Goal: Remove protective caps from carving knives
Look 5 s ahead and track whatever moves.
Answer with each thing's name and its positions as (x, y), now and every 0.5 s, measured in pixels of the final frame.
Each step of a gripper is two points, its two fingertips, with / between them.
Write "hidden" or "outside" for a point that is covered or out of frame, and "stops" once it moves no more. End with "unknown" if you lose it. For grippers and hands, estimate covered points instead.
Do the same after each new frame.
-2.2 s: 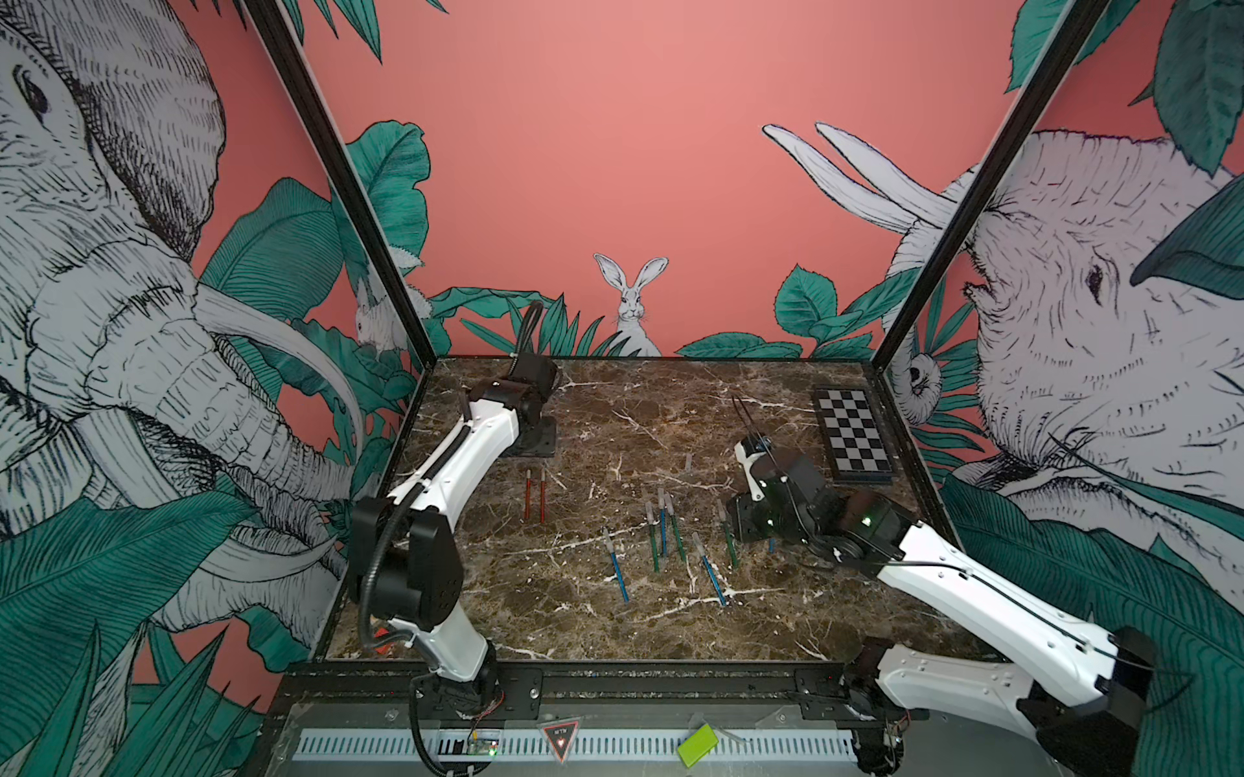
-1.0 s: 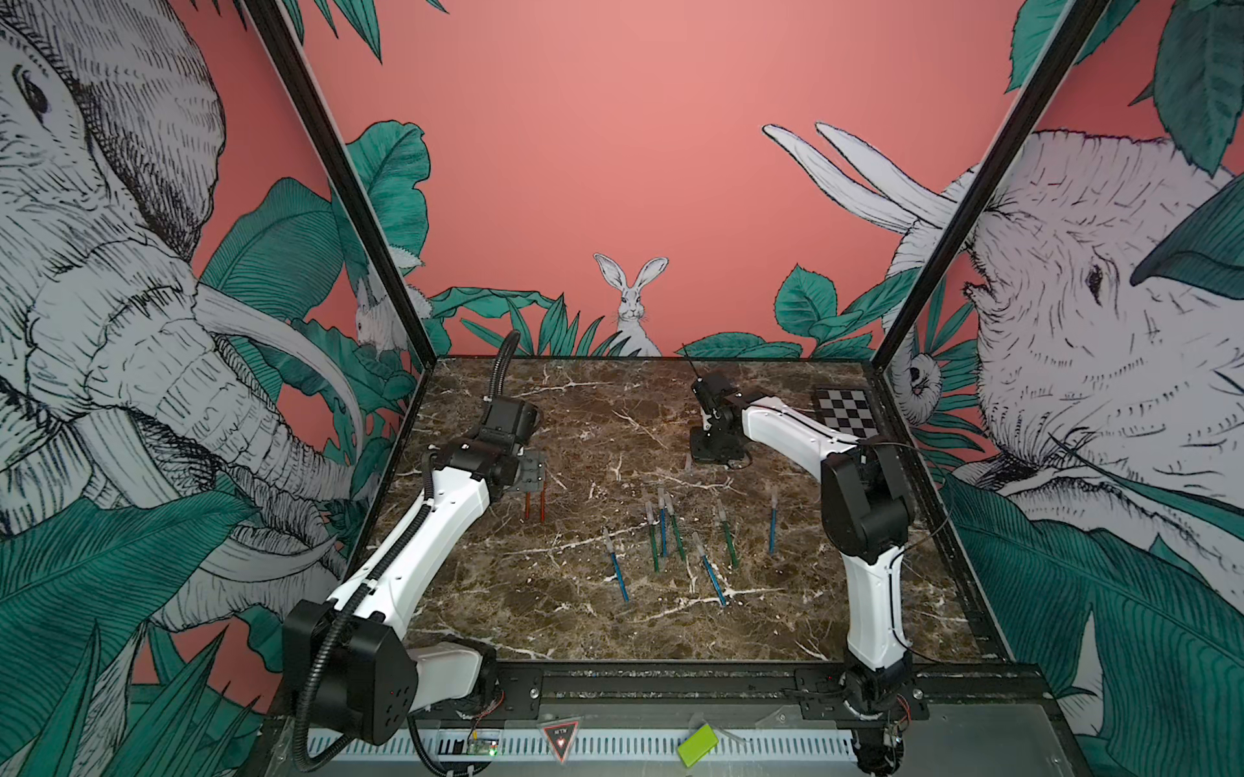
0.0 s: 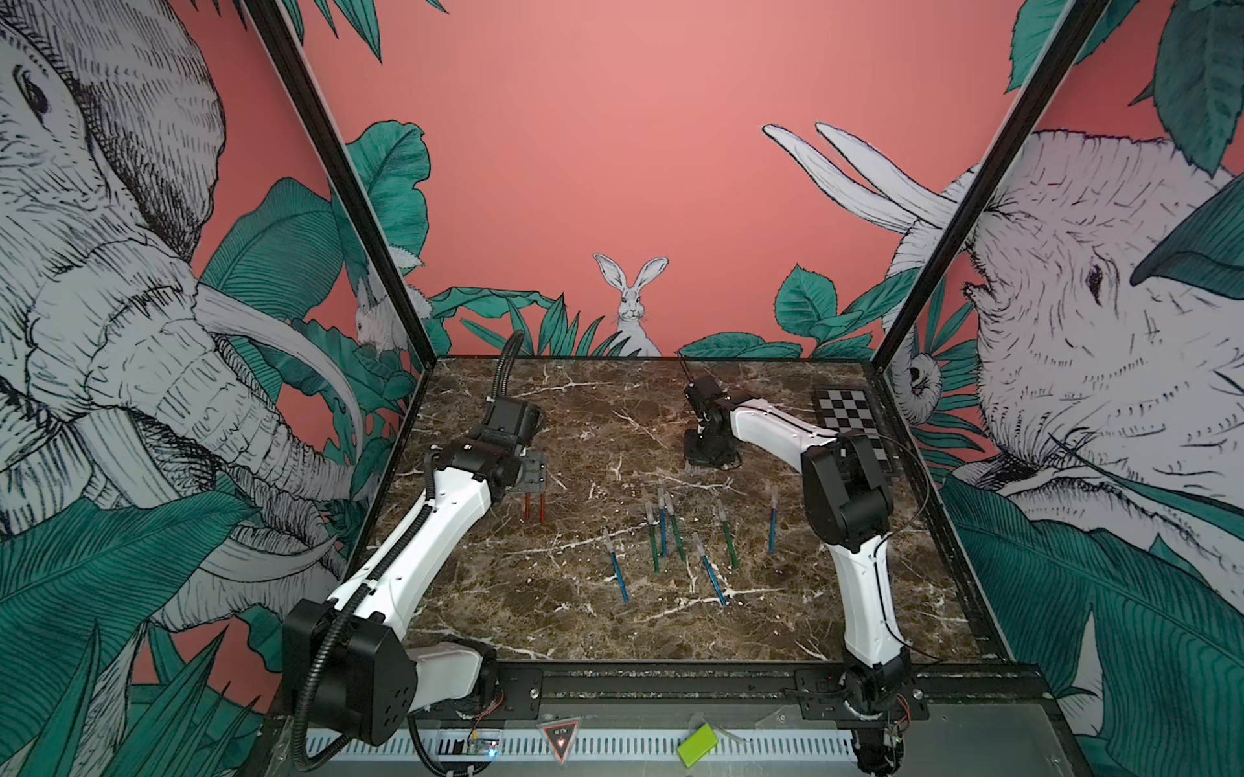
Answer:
robot's left gripper: (494, 471)/(534, 472) (494, 471)/(534, 472) (494, 471)/(534, 472) (512, 493)/(561, 487) (554, 575)/(600, 552) (586, 593)/(622, 573) (605, 589)/(626, 577) (611, 589)/(625, 581) (615, 586)/(620, 583) (604, 568)/(607, 568) (594, 584)/(596, 585)
robot's right gripper: (693, 462)/(703, 463) (692, 463)/(702, 464) (692, 456)/(704, 458) (692, 435)/(735, 437) (717, 476)/(768, 469) (730, 514)/(781, 501) (742, 519)/(793, 507) (741, 524)/(792, 511) (740, 522)/(791, 510) (725, 530)/(773, 519) (665, 513)/(704, 510)

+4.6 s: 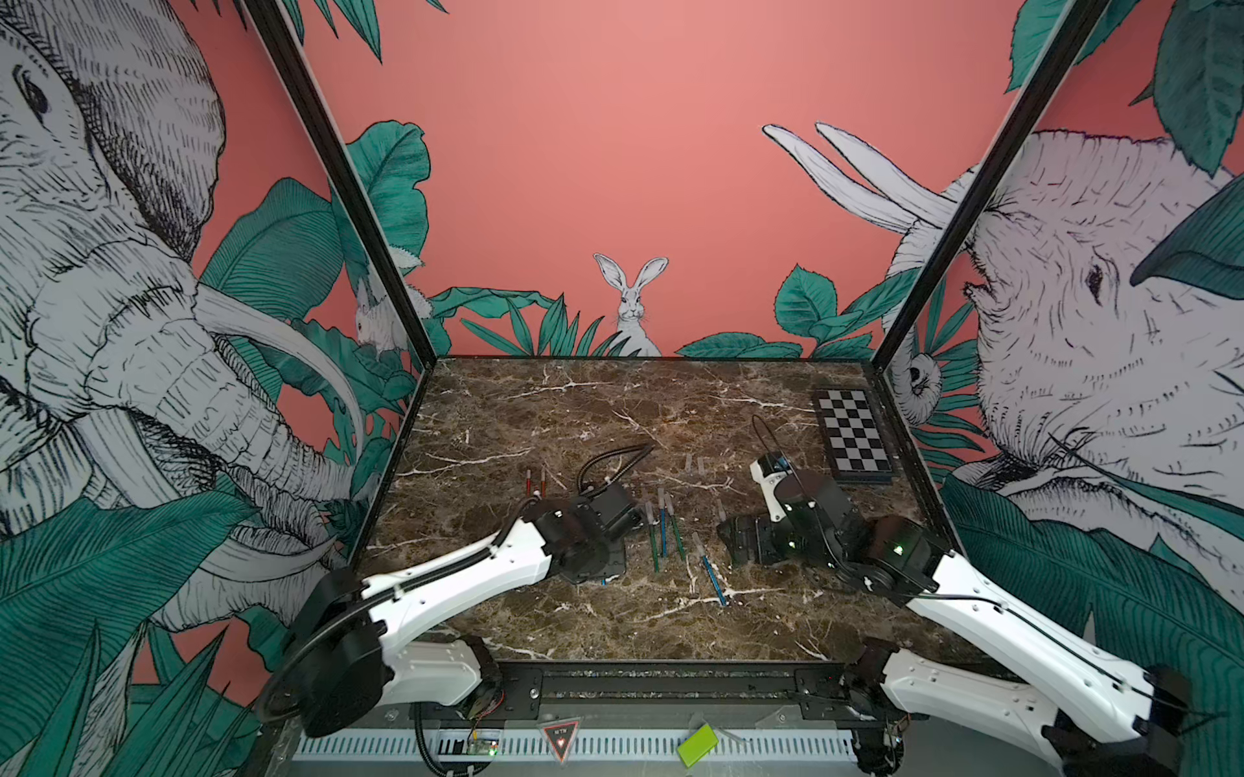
blue carving knife: hidden (603, 557) (614, 557) (619, 557) (621, 557) (622, 557) (623, 557) (624, 556) (626, 556) (614, 546) (584, 532)
robot's left gripper: (603, 563)/(605, 563) (597, 588)/(599, 588) (612, 584)/(614, 584) (616, 581)/(618, 581) (617, 579)/(620, 580) (619, 577)/(622, 577) (621, 576)/(624, 576) (627, 569)/(629, 569) (628, 563)/(631, 564) (619, 581)/(621, 581) (578, 549)/(580, 549)
robot's right gripper: (718, 530)/(766, 520) (651, 510)/(686, 509) (616, 515)/(634, 517) (613, 519)/(624, 520) (615, 520)/(622, 522) (615, 524)/(623, 525) (619, 521)/(623, 521) (620, 510)/(624, 510) (620, 503)/(624, 503) (628, 466)/(631, 466) (679, 464)/(683, 464)

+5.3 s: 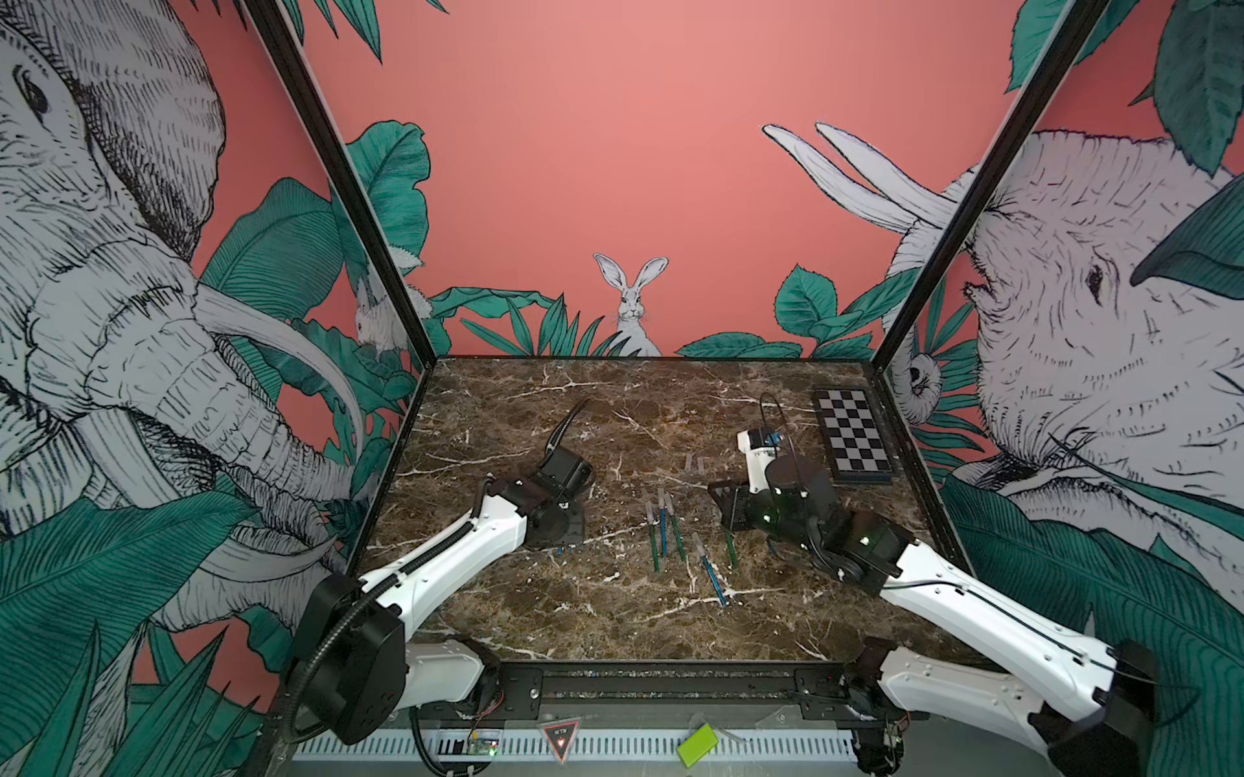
blue carving knife: (564, 532) (558, 507) stops
robot's left gripper: (562, 533)/(565, 533) (558, 512)/(560, 512) (557, 507)/(559, 507) (556, 507)/(559, 507) (557, 505)/(559, 505) (556, 505)/(559, 505) (554, 505)/(560, 505) (553, 486)/(563, 487) (535, 437)/(574, 438) (518, 473)/(565, 479) (518, 474)/(566, 479)
robot's right gripper: (709, 487)/(713, 487) (738, 517)/(742, 516) (746, 522)/(751, 522) (746, 523)/(750, 522) (744, 524)/(749, 524) (744, 525)/(749, 525) (744, 526)/(749, 526) (746, 526)/(750, 525) (745, 502)/(750, 501) (716, 459)/(721, 459) (714, 457)/(718, 457)

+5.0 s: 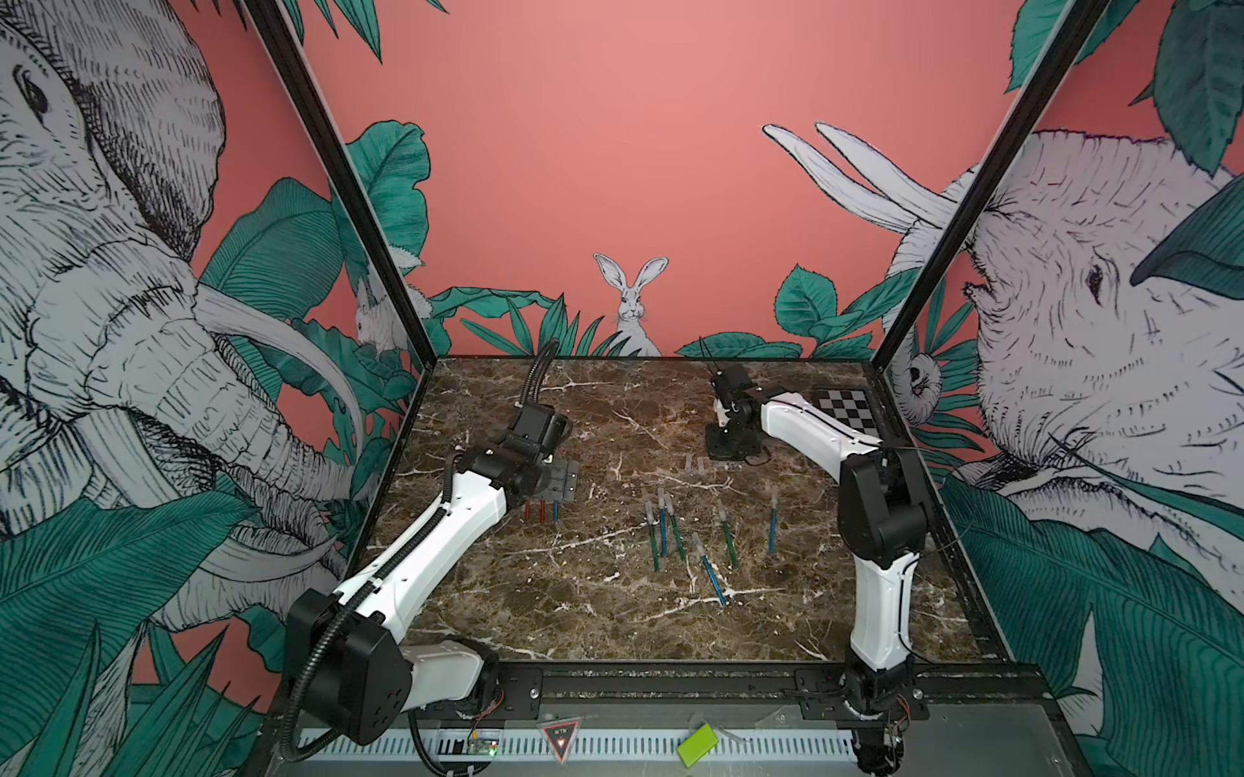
robot's left gripper: (518, 474)/(566, 479) (519, 475)/(566, 481) (520, 476)/(567, 482) (521, 476)/(567, 483) (521, 476)/(567, 483) (521, 476)/(567, 483) (521, 476)/(567, 483) (557, 489)/(603, 494) (608, 549)/(652, 546) (629, 556)/(663, 552) (637, 558)/(658, 556)
robot's right gripper: (714, 457)/(718, 457) (711, 463)/(715, 463) (710, 465)/(714, 466) (708, 466)/(715, 466) (710, 465)/(712, 465) (709, 462)/(710, 462) (706, 457)/(716, 458) (716, 429)/(753, 431) (762, 485)/(813, 488) (774, 527)/(825, 528) (774, 528)/(826, 530)

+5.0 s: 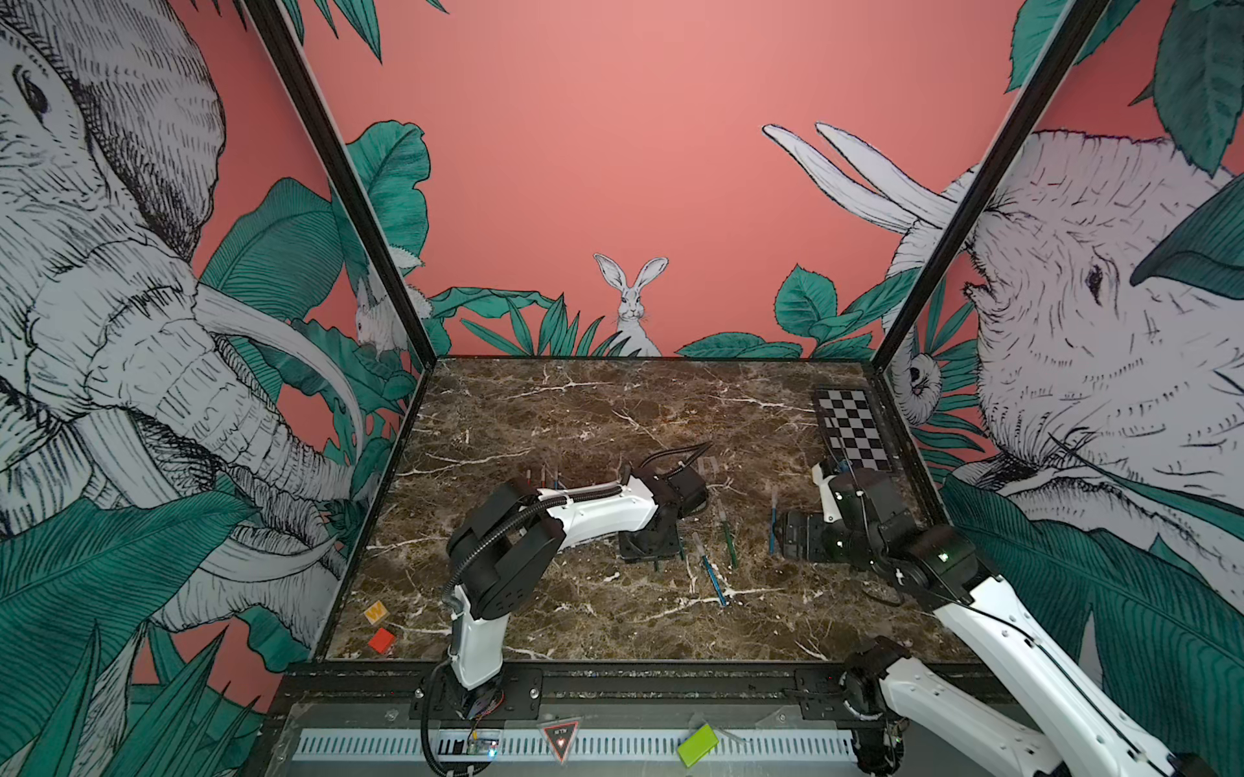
robot's left gripper: (636, 558)/(658, 555) (642, 559)/(657, 557) (647, 557)/(651, 556) (626, 564)/(629, 564) (654, 567)/(656, 568) (667, 570)/(669, 570) (670, 571)/(672, 571) (669, 571)/(672, 571) (671, 568)/(673, 569) (661, 570)/(664, 570) (611, 522)/(614, 521)
robot's right gripper: (774, 528)/(826, 530) (772, 530)/(823, 531) (766, 530)/(817, 531) (733, 527)/(778, 532) (683, 511)/(715, 516) (670, 507)/(687, 511) (671, 508)/(678, 510) (672, 509)/(674, 510) (672, 499)/(675, 500) (699, 454)/(701, 455) (758, 475)/(761, 475)

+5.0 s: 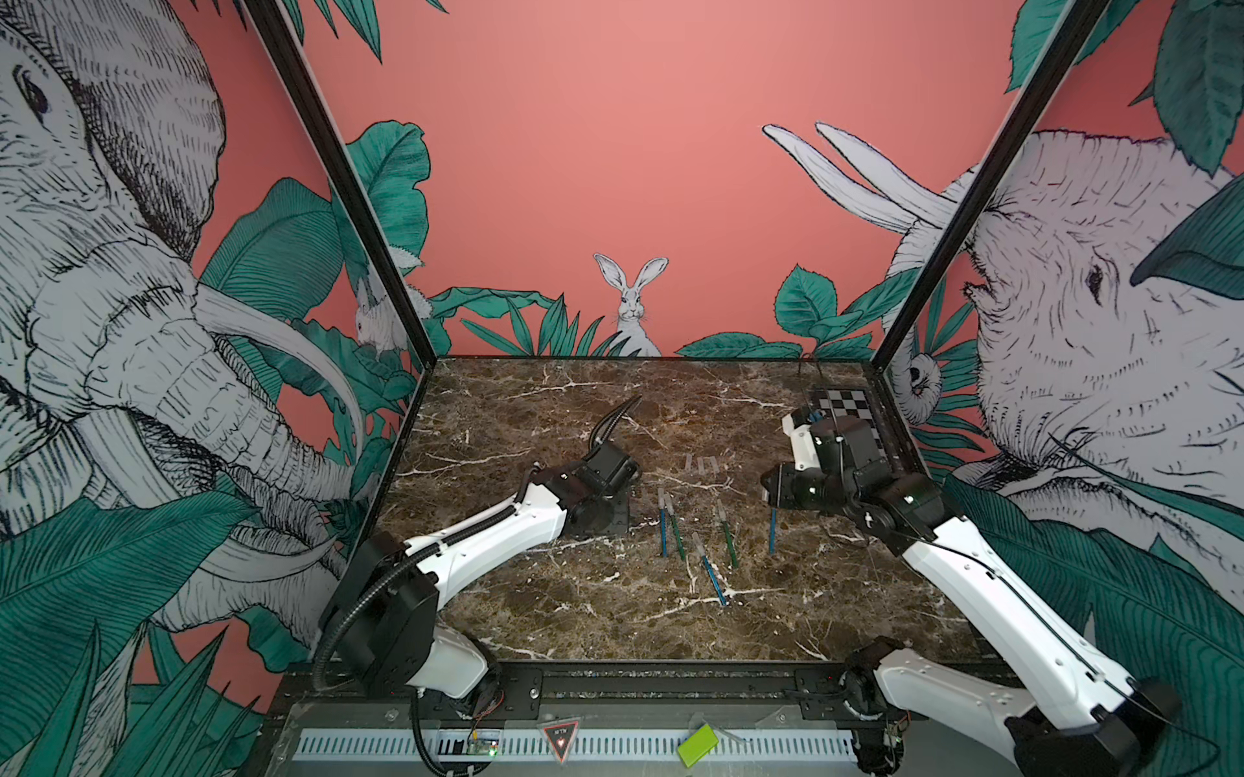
robot's left gripper: (609, 520)/(612, 520) (578, 505)/(581, 505) (568, 503)/(570, 503) (567, 504)/(569, 504) (567, 507)/(569, 507) (568, 509)/(570, 509) (567, 510)/(571, 510) (565, 509)/(573, 509) (569, 491)/(577, 491) (554, 436)/(589, 436) (564, 507)/(602, 506)
robot's right gripper: (761, 479)/(763, 480) (784, 520)/(787, 520) (787, 525)/(790, 525) (787, 525)/(789, 525) (787, 526)/(789, 525) (786, 526)/(789, 526) (786, 526)/(788, 526) (786, 527)/(788, 527) (785, 528)/(788, 528) (776, 520)/(779, 520) (742, 469)/(745, 468)

